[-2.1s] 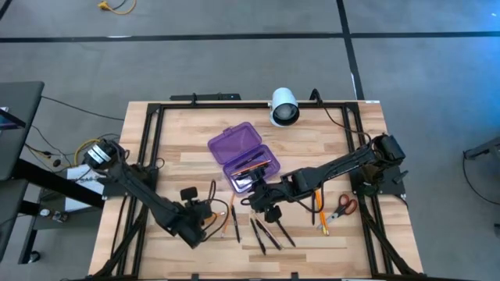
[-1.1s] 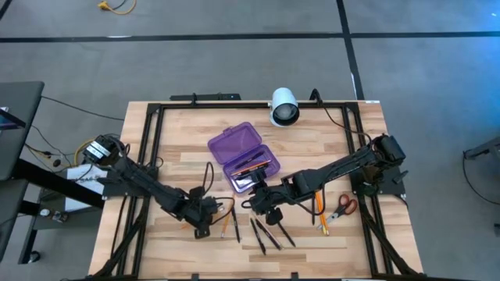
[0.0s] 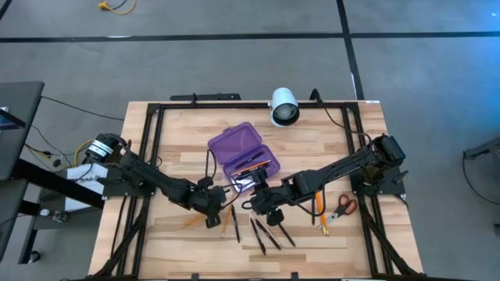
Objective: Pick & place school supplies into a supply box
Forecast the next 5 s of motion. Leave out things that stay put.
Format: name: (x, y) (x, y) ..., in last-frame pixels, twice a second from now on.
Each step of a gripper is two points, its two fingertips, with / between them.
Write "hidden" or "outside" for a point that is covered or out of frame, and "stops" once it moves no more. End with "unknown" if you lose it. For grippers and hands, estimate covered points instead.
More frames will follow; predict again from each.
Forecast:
orange pencil: (204, 218) (203, 217) (202, 217) (204, 215) (209, 212) hidden hidden hidden hidden (239, 171) (239, 171)
robot's left gripper: (222, 202)/(223, 207) (223, 205)/(224, 210) (218, 204)/(219, 209) (217, 206)/(217, 209) (217, 206)/(217, 207) (215, 198)/(215, 198) (227, 188)/(227, 188) (255, 161)/(255, 161) (258, 158)/(258, 158) (241, 173)/(241, 173) (240, 170)/(240, 172)
robot's right gripper: (254, 202)/(251, 195) (254, 202)/(252, 195) (254, 202)/(252, 195) (254, 202)/(252, 195) (254, 202)/(252, 195) (255, 201)/(253, 194) (263, 208)/(260, 201) (268, 210)/(266, 203) (272, 209)/(271, 202) stops

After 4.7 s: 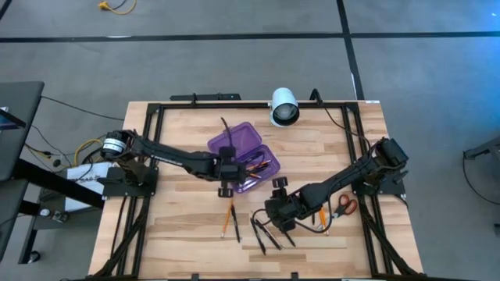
orange pencil: (239, 171) (239, 171) (239, 171) (240, 168) (246, 165) (254, 163) (253, 166) (254, 173) (254, 177) stops
robot's left gripper: (236, 171)/(236, 171) (240, 166)/(239, 172) (238, 168)/(237, 173) (236, 168)/(236, 168) (239, 165)/(239, 165) (250, 165)/(250, 166) (248, 163)/(248, 165) (242, 162)/(244, 168) (230, 175)/(231, 182) (225, 203)/(227, 209) (228, 216)/(230, 223)

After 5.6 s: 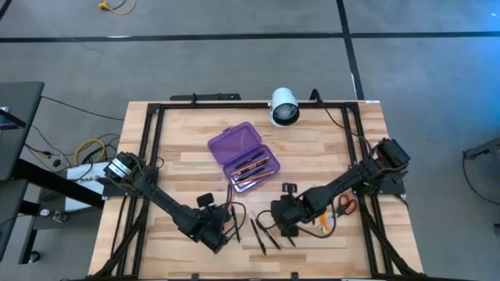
robot's right gripper: (279, 215)/(279, 208) (278, 227)/(279, 220) (279, 226)/(281, 219) (287, 221)/(289, 215) (295, 214)/(297, 209) (294, 213)/(296, 207) (293, 211)/(293, 209) (290, 209)/(290, 208) (283, 206)/(283, 205) (279, 202)/(279, 201) (267, 186)/(268, 185)

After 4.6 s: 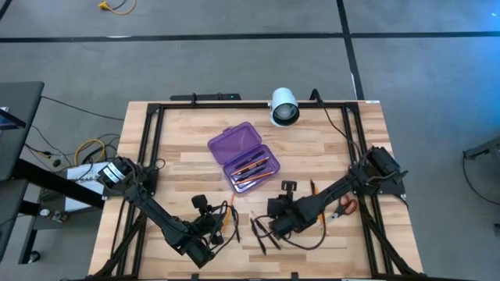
orange pencil: (228, 215) (228, 215) (228, 215) (228, 215) (228, 215) (228, 215) (228, 215) (227, 215) (227, 214) (220, 212) (213, 208)
robot's left gripper: (224, 206)/(226, 211) (224, 205)/(226, 211) (223, 205)/(226, 211) (223, 205)/(225, 211) (223, 205)/(225, 211) (222, 208)/(224, 214) (229, 213)/(230, 219) (237, 218)/(235, 225) (231, 214)/(231, 220) (221, 215)/(221, 221) (215, 206)/(217, 212)
robot's right gripper: (277, 200)/(277, 199) (264, 182)/(265, 181) (250, 163)/(250, 161) (247, 163)/(247, 161) (248, 167)/(248, 162) (264, 192)/(264, 187) (280, 212)/(280, 207) (287, 218)/(287, 213) stops

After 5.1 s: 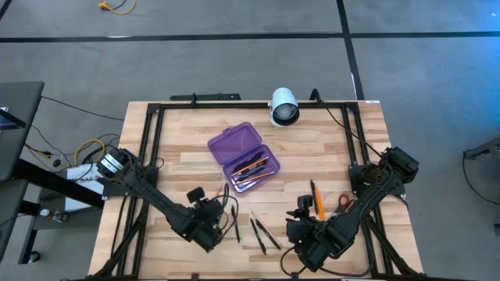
orange pencil: (212, 208) hidden hidden (212, 219) (211, 221) (221, 217) (221, 211) (218, 209) (216, 212) stops
black pen: (236, 223) (236, 223) (236, 223) (236, 223) (236, 224) (238, 229) (244, 234) stops
robot's left gripper: (214, 203)/(216, 209) (213, 206)/(216, 211) (209, 211)/(212, 217) (204, 219)/(206, 225) (199, 226)/(202, 231) (202, 226)/(203, 227) (200, 221)/(200, 221) (198, 219)/(198, 219) (197, 223)/(197, 223) (196, 219)/(198, 224) (195, 219)/(196, 227)

